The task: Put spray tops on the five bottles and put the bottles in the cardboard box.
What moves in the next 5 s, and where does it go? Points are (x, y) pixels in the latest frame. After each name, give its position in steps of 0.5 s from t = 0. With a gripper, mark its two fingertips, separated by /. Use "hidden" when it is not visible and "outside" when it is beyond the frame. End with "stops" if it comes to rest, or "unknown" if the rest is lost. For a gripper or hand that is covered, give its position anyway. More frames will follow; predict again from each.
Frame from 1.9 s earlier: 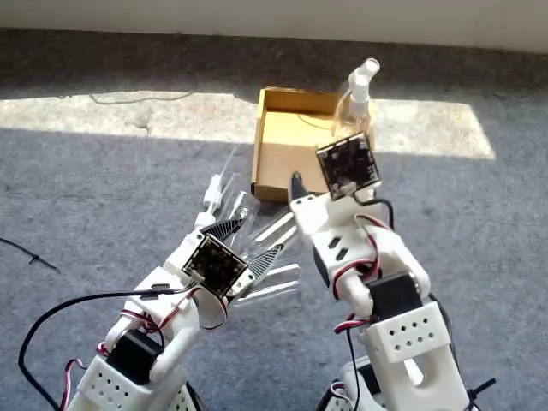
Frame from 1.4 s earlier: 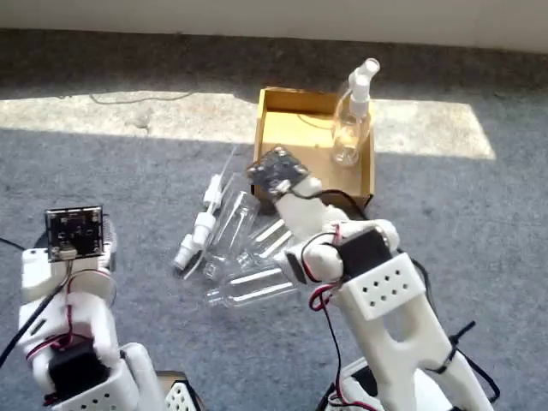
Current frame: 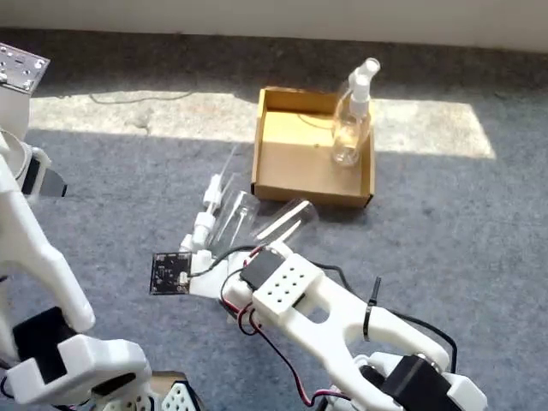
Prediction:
clear plastic bottle: hidden hidden hidden hidden hidden hidden hidden (486, 269) (498, 265) (505, 262) hidden
left gripper: (21, 193)/(66, 190) (22, 193)/(67, 190) (23, 193)/(68, 191) (30, 192)/(75, 191) (46, 189)/(92, 190) (57, 188)/(103, 191) stops
right gripper: (248, 307)/(255, 261) (248, 303)/(256, 265) (248, 300)/(257, 268) (291, 289)/(304, 268) (396, 266)/(420, 260) (460, 252)/(490, 254) (461, 251)/(490, 250) (465, 254)/(494, 246) (472, 257)/(501, 245) (475, 261)/(505, 247) (471, 266)/(505, 253)

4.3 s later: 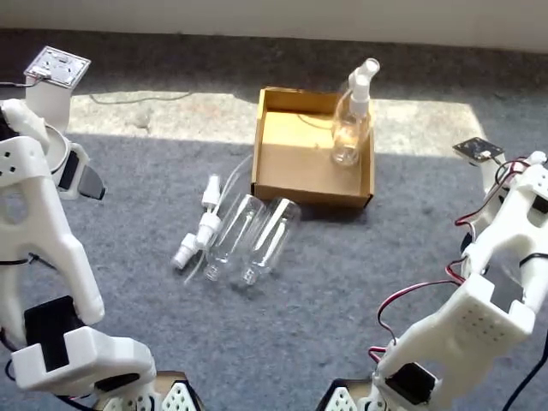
white spray top with tube: (211, 220) (211, 220) (211, 220) (211, 220) (210, 220) (210, 220) (210, 220) (200, 222) stops
white spray top with tube: (191, 243) (191, 243) (191, 243) (191, 243) (190, 243) (189, 242) (188, 241) (167, 229) stops
left gripper: (58, 188)/(104, 193) (58, 188)/(104, 193) (58, 188)/(104, 193) (77, 181)/(119, 190) (109, 189)/(146, 203) (140, 211)/(174, 228) (171, 233)/(203, 253) (161, 228)/(190, 243) (154, 218)/(181, 224) (176, 227)/(204, 242) (178, 227)/(200, 240)
right gripper: (476, 259)/(505, 245) (472, 264)/(505, 250) (469, 265)/(512, 254) (470, 236)/(520, 235) (453, 236)/(503, 237) (423, 267)/(470, 261) (392, 298)/(437, 285) stops

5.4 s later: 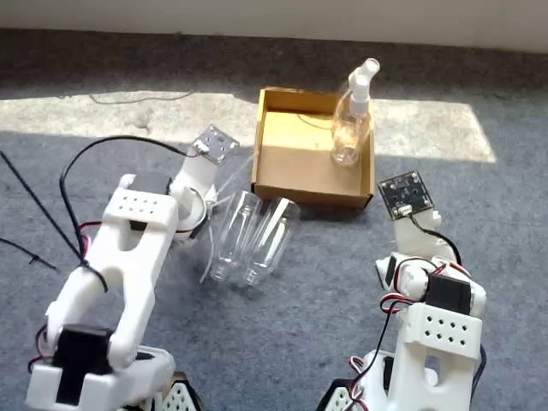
clear plastic bottle: (235, 235) (235, 235) (235, 235) (235, 235) (235, 235) (235, 235) (235, 235) (235, 235) (226, 240) (221, 243) (221, 243)
white spray top with tube: (196, 222) (145, 231) (172, 239) (178, 258) (173, 279) (173, 279) (173, 279) (172, 278) (165, 280) stops
left gripper: (180, 227)/(198, 239) (133, 242)/(153, 247) (160, 250)/(180, 254) (165, 260)/(177, 271) (152, 267)/(160, 286) (136, 257)/(170, 265) (143, 266)/(180, 266) (147, 274)/(176, 273) (146, 271)/(164, 283) (141, 266)/(160, 281) (133, 264)/(160, 272)
right gripper: (392, 298)/(437, 285) (392, 298)/(437, 285) (392, 301)/(434, 288) (391, 302)/(433, 289) (391, 302)/(433, 289) (391, 302)/(433, 289) (391, 302)/(433, 289) (391, 302)/(433, 289) (391, 302)/(433, 289) (390, 304)/(431, 290) (387, 306)/(428, 292)

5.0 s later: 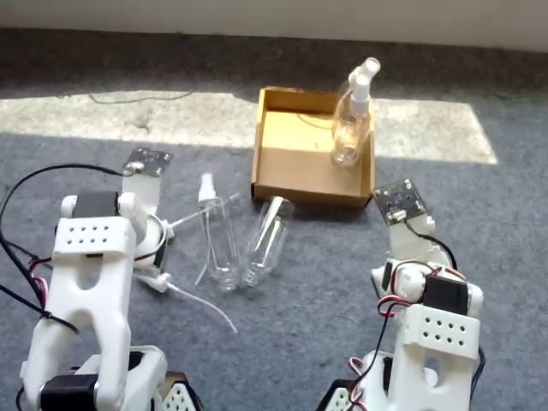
clear plastic bottle: hidden hidden hidden hidden hidden hidden hidden hidden (320, 230) (292, 243) (274, 255)
white spray top with tube: (164, 283) (164, 283) (164, 279) (164, 276) (156, 271) (149, 267) (146, 247) (173, 167) (213, 102) (221, 87) (242, 88)
left gripper: (133, 264)/(160, 272) (143, 275)/(197, 273) (147, 277)/(189, 280) (147, 273)/(189, 272) (143, 266)/(178, 266) (139, 258)/(166, 260) (139, 236)/(160, 238) (162, 150)/(186, 153) (204, 68)/(234, 70) (210, 48)/(247, 51) (229, 50)/(268, 54)
right gripper: (387, 306)/(428, 292) (384, 309)/(425, 295) (384, 309)/(425, 295) (384, 309)/(425, 295) (384, 310)/(422, 297) (383, 311)/(419, 298) (377, 298)/(411, 286) (345, 239)/(379, 228) (292, 211)/(326, 196) (261, 225)/(293, 207) (242, 242)/(271, 221)

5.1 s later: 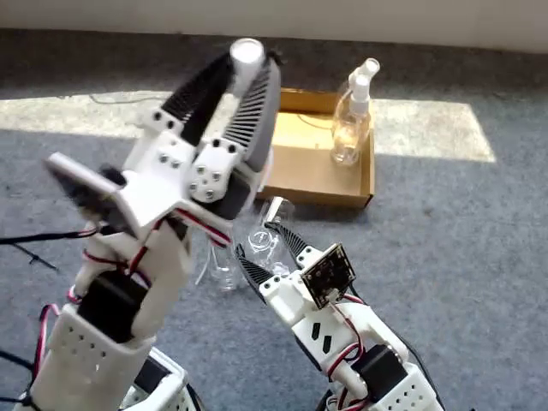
clear plastic bottle: (271, 257) (277, 252) (284, 246) (289, 242) (289, 242) (289, 242) (298, 238) (303, 236) (307, 235) stops
white spray top with tube: (247, 88) (267, 100) (288, 113) (306, 123) (313, 125) (321, 127) (302, 168) (297, 189) (300, 196) (303, 202) (305, 205)
left gripper: (233, 51)/(273, 55) (256, 63)/(295, 70) (280, 76)/(316, 85) (301, 87)/(335, 98) (311, 89)/(343, 100) (322, 91)/(352, 102) (303, 137)/(330, 148) (293, 154)/(319, 165) (290, 151)/(316, 163) (287, 149)/(313, 160) (289, 161)/(312, 173)
right gripper: (238, 246)/(266, 223) (246, 239)/(278, 218) (255, 232)/(289, 212) (261, 226)/(298, 208) (260, 224)/(299, 208) (259, 223)/(301, 208) (274, 223)/(309, 207) (280, 222)/(314, 205) (281, 220)/(315, 203) stops

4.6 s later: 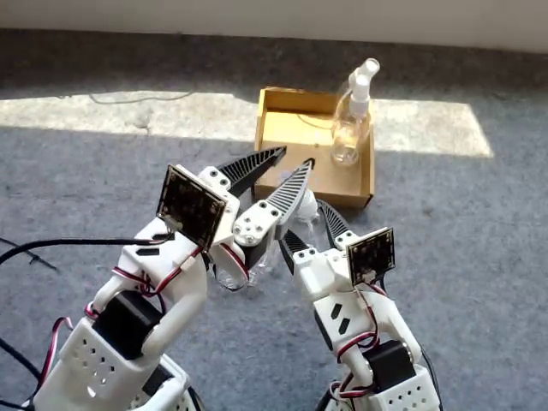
clear plastic bottle: (311, 235) (311, 235) (311, 235) (322, 232) (325, 231) (326, 231) (326, 224) (315, 211) (304, 197) (313, 194) (337, 175)
white spray top with tube: (304, 204) (305, 205) (306, 208) (321, 203) (324, 202) (327, 202) (327, 193) (318, 173) (309, 152) (327, 160) (352, 143)
left gripper: (286, 148)/(313, 159) (289, 164)/(312, 176) (291, 170)/(314, 184) (273, 150)/(299, 161) (288, 158)/(310, 170) (295, 165)/(318, 177) (272, 158)/(297, 169) (272, 188)/(300, 209) (272, 218)/(303, 248) (271, 214)/(302, 242) (271, 217)/(299, 245)
right gripper: (282, 218)/(318, 200) (283, 218)/(319, 201) (283, 218)/(317, 199) (295, 206)/(335, 197) (297, 205)/(339, 197) (300, 205)/(341, 197) (301, 200)/(342, 193) (291, 185)/(333, 179) (281, 170)/(324, 165) (295, 166)/(339, 163) (321, 144)/(364, 144)

